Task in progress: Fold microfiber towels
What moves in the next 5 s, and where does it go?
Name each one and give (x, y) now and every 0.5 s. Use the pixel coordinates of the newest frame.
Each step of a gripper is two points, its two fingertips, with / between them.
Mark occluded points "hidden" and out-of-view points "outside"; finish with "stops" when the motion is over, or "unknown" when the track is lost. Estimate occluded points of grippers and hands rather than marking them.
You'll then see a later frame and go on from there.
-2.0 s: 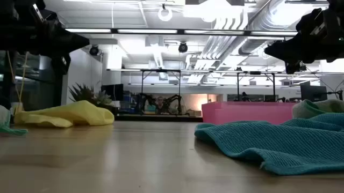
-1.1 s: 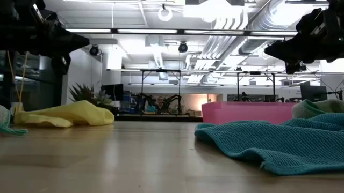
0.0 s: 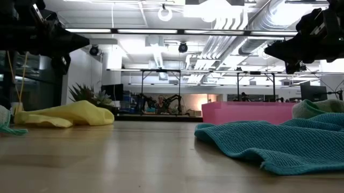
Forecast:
teal microfiber towel: (288, 140) (288, 140) (288, 140) (288, 140) (288, 140) (288, 140) (288, 140) (288, 140) (288, 140) (288, 140) (275, 138)
robot's left gripper: (89, 42)/(89, 42) (89, 42)/(89, 42) (89, 42)/(89, 42) (89, 42)/(89, 42) (89, 42)/(89, 42) (91, 39)/(91, 39) (86, 2)/(86, 2) outside (116, 2)/(115, 0) (115, 3)/(115, 2) (115, 5)/(115, 3)
robot's right gripper: (265, 52)/(265, 52) (265, 52)/(265, 52) (265, 52)/(265, 52) (265, 52)/(265, 52) (273, 8)/(273, 8) (272, 3)/(272, 3) outside (223, 23)/(224, 25) (213, 87)/(213, 94) (211, 127)/(211, 131) (206, 130)/(206, 130)

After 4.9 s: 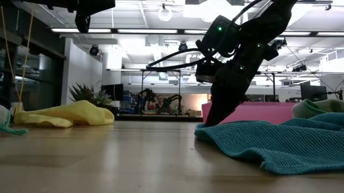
teal microfiber towel: (288, 140) (225, 128) (190, 115) (182, 114) (174, 112) (169, 112) (159, 114) (154, 105) (149, 81) (151, 100) (152, 112)
robot's left gripper: (115, 4)/(115, 3) (120, 14)/(120, 13) (140, 47)/(142, 38) (150, 56)/(154, 44) (151, 51)/(153, 48) (152, 50)/(152, 50) (134, 57)/(134, 57) (141, 32)/(141, 32) (166, 9)/(166, 9) (129, 42)/(129, 42) (118, 79)/(118, 79)
robot's right gripper: (207, 130)/(207, 131) (173, 87)/(173, 87) (159, 56)/(159, 56) (156, 51)/(156, 52) (156, 51)/(156, 51) (156, 51)/(156, 52) (202, 76)/(201, 81) (213, 92)/(212, 96) (211, 49)/(213, 53) (213, 45)/(214, 50) (217, 71)/(215, 78)

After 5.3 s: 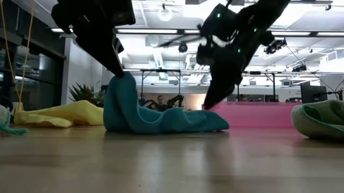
teal microfiber towel: (153, 113) (155, 114) (155, 114) (155, 115) (156, 113) (163, 101) (169, 89) (171, 77) (173, 73) (173, 84) (171, 95)
robot's left gripper: (122, 77)/(122, 77) (124, 77)/(124, 77) (126, 76)/(126, 76) (127, 75)/(127, 75) (127, 75)/(127, 75) (130, 73)/(130, 73) (139, 29)/(139, 29) (131, 14)/(131, 14) (129, 19)/(129, 19) (128, 26)/(128, 26) (102, 48)/(102, 48)
robot's right gripper: (206, 107)/(206, 110) (221, 106)/(218, 115) (239, 113)/(231, 119) (252, 125)/(236, 122) (254, 142)/(241, 139) (248, 137)/(248, 137) (231, 43)/(231, 43) (231, 22)/(231, 22) (228, 22)/(228, 22) (235, 32)/(235, 32) (248, 57)/(248, 57)

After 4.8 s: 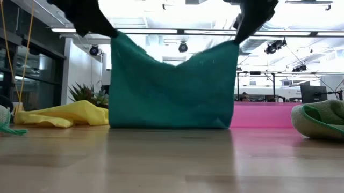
teal microfiber towel: (173, 91) (170, 102) (167, 113) (164, 116) (162, 118) (160, 120) (159, 122) (159, 124) (161, 126) stops
robot's left gripper: (117, 36)/(117, 36) (62, 81)/(62, 81) outside (78, 97)/(78, 97) (97, 97)/(97, 97) (97, 94)/(97, 94) (101, 98)/(101, 98) (102, 104)/(103, 104) (105, 103)/(108, 104) (111, 79)/(115, 78) (115, 73)/(121, 67)
robot's right gripper: (237, 45)/(237, 45) (277, 81)/(277, 81) (340, 95)/(340, 95) (266, 87)/(266, 87) (246, 103)/(246, 103) (246, 111)/(246, 111) (238, 111)/(238, 111) (238, 111)/(238, 111) (233, 110)/(234, 111) (236, 87)/(239, 88) (247, 93)/(253, 102)

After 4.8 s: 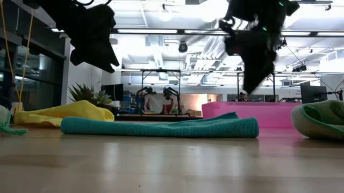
teal microfiber towel: (162, 127) (162, 127) (162, 127) (164, 127) (156, 126) (151, 126) (153, 126) (154, 127) (156, 127) (159, 126) (160, 122)
robot's left gripper: (113, 72)/(118, 67) (104, 95)/(113, 88) (81, 128)/(94, 124) (88, 132)/(96, 130) (80, 126)/(80, 125) (86, 126)/(86, 126) (87, 125)/(87, 125) (89, 125)/(89, 125) (90, 124)/(90, 124) (96, 122)/(96, 122) (96, 122)/(96, 122)
robot's right gripper: (246, 91)/(250, 95) (243, 90)/(249, 100) (240, 90)/(246, 99) (238, 89)/(244, 98) (242, 102)/(249, 110) (235, 130)/(235, 130) (200, 120)/(200, 120) (200, 104)/(200, 104) (245, 120)/(245, 120) (245, 135)/(245, 135) (205, 110)/(205, 110)

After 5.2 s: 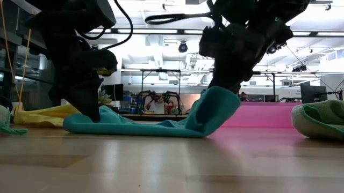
robot's right gripper: (203, 103)/(203, 103) (198, 92)/(198, 92) (189, 73)/(189, 73) (241, 111)/(241, 111) (244, 112)/(250, 121) (229, 116)/(246, 136) (212, 111)/(227, 130) (198, 74)/(203, 96) (195, 69)/(195, 84) (216, 68)/(202, 75) (252, 102)/(256, 114)

